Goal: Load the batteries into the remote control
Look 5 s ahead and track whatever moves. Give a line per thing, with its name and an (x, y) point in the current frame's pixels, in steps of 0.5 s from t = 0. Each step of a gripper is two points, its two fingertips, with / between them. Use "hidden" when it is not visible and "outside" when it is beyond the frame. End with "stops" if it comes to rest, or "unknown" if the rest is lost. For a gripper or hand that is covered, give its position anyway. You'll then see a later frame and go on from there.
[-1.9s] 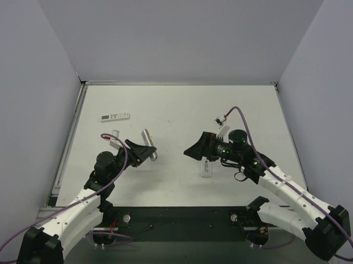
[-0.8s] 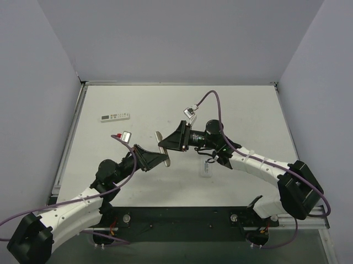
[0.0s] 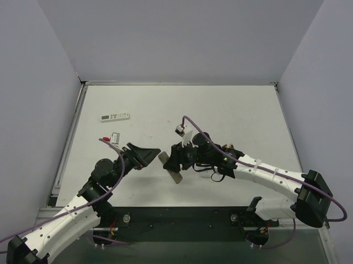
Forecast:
beige remote control: (170, 167) (171, 164) (172, 166) (165, 166) (157, 167) (158, 172) (158, 174) (158, 174) (159, 172) (160, 169) (161, 166)
beige battery cover: (174, 173) (176, 171) hidden (168, 172) (161, 172) (161, 178) (162, 180) (162, 179) (162, 178) (164, 174) (164, 172)
robot's left gripper: (154, 152)/(160, 149) (159, 156)/(167, 152) (168, 157)/(172, 155) (165, 156)/(168, 154) (154, 159)/(156, 157) (159, 162)/(160, 160) (160, 161)/(161, 159) (160, 161)/(161, 159) (160, 161)/(161, 159) (162, 160)/(164, 158) (161, 156)/(163, 154)
robot's right gripper: (165, 165)/(170, 162) (166, 164)/(172, 158) (165, 167)/(171, 161) (163, 168)/(173, 159) (174, 179)/(180, 159) (171, 183)/(172, 168) (166, 182)/(166, 170) (165, 182)/(165, 171) (165, 181)/(164, 171) (166, 178)/(166, 175) (166, 173)/(166, 171)

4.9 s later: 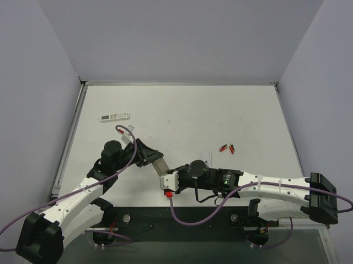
beige remote control: (161, 167) (161, 165) (162, 162) (162, 168) (163, 178) (164, 178) (165, 178) (164, 178) stops
beige battery cover: (164, 172) (164, 171) (166, 167) (167, 173) (168, 183) (169, 183) (169, 183) (168, 183) hidden hidden hidden
robot's left gripper: (161, 156)/(163, 155) (161, 155)/(164, 154) (161, 154)/(164, 152) (162, 167)/(165, 166) (160, 171)/(163, 169) (161, 169)/(164, 168) stops
robot's right gripper: (167, 174)/(166, 172) (167, 172)/(167, 170) (171, 168)/(171, 166) (175, 153)/(175, 151) (176, 168)/(180, 157) (178, 182)/(181, 172) (177, 185)/(178, 175) (175, 180)/(175, 174) (176, 180)/(176, 173) (175, 185)/(175, 177) (174, 183)/(174, 178)

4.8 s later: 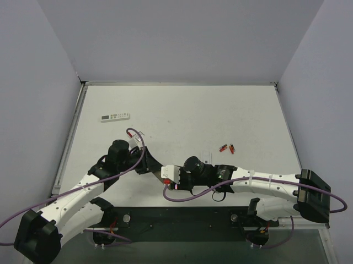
robot's right gripper: (174, 183)/(174, 177) (174, 182)/(174, 179) (173, 169)/(174, 167) (177, 181)/(179, 171) (176, 187)/(177, 178) (174, 185)/(175, 178) (173, 174)/(174, 169) (177, 184)/(179, 169) (175, 187)/(175, 171) (175, 189)/(175, 174) (176, 188)/(175, 174)

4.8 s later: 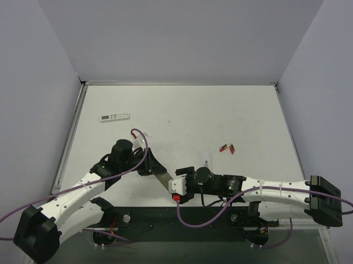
beige remote control: (164, 179) (165, 177) (165, 176) (164, 175) (162, 178) (161, 174) (162, 168) (161, 168) (158, 169) (157, 167) (157, 166)
robot's left gripper: (164, 171)/(167, 170) (164, 170)/(167, 170) (164, 169)/(167, 168) (163, 167)/(167, 166) (160, 170)/(163, 168) (159, 165)/(163, 164) (160, 162)/(163, 161) (162, 160)/(164, 159) (157, 160)/(162, 156) (152, 154)/(156, 151) (151, 152)/(153, 151)
robot's right gripper: (176, 189)/(175, 174) (175, 187)/(174, 174) (174, 184)/(173, 173) (175, 180)/(175, 171) (176, 173)/(177, 165) (183, 174)/(187, 164) (168, 182)/(178, 167) (172, 180)/(175, 174) (163, 180)/(168, 173) (161, 176)/(167, 170) (161, 175)/(167, 169)

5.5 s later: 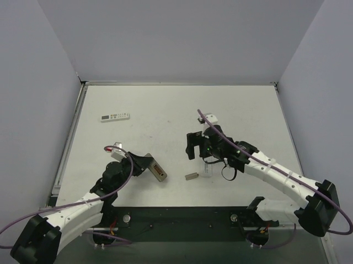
beige remote control: (156, 168) (159, 169) (162, 170) (162, 170) (163, 169) (163, 169) (162, 168) (161, 163) (160, 160) (161, 160) (164, 162)
red battery: hidden hidden (232, 149) (232, 149) hidden hidden hidden (175, 163) (163, 163) (163, 163) hidden
robot's left gripper: (151, 159)/(153, 158) (158, 160)/(160, 158) (160, 160)/(162, 159) (160, 161)/(162, 160) (160, 160)/(162, 159) (160, 160)/(162, 159) (160, 158)/(161, 157) (157, 153)/(159, 152) (157, 150)/(158, 150) (158, 150)/(158, 150) (160, 151)/(160, 151)
robot's right gripper: (187, 150)/(205, 146) (232, 146)/(236, 147) (233, 151)/(235, 152) (232, 152)/(233, 153) (230, 152)/(231, 152) (231, 151)/(231, 151) (215, 145)/(215, 145) (179, 167)/(180, 167) (168, 171)/(168, 171) stops

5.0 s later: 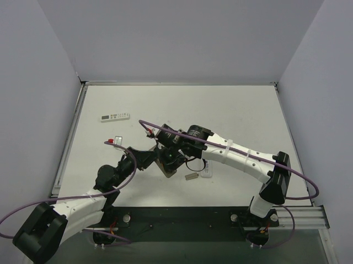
beige remote control: (164, 162) (164, 161) (164, 159) (162, 159) (163, 161) (166, 168) (168, 170) stops
red battery: hidden hidden hidden hidden (167, 164) (168, 172) (169, 174) stops
robot's left gripper: (160, 151)/(160, 151) (159, 150)/(160, 150) (158, 149)/(158, 148) (158, 149)/(157, 148) (159, 151)/(159, 150) (164, 159)/(164, 158) (167, 160)/(167, 159) stops
robot's right gripper: (166, 171)/(167, 170) (164, 170)/(166, 168) (159, 172)/(166, 165) (159, 171)/(168, 163) (162, 168)/(170, 153) (178, 177)/(177, 167) (170, 178)/(169, 173) (170, 180)/(169, 176) (170, 181)/(169, 178) stops

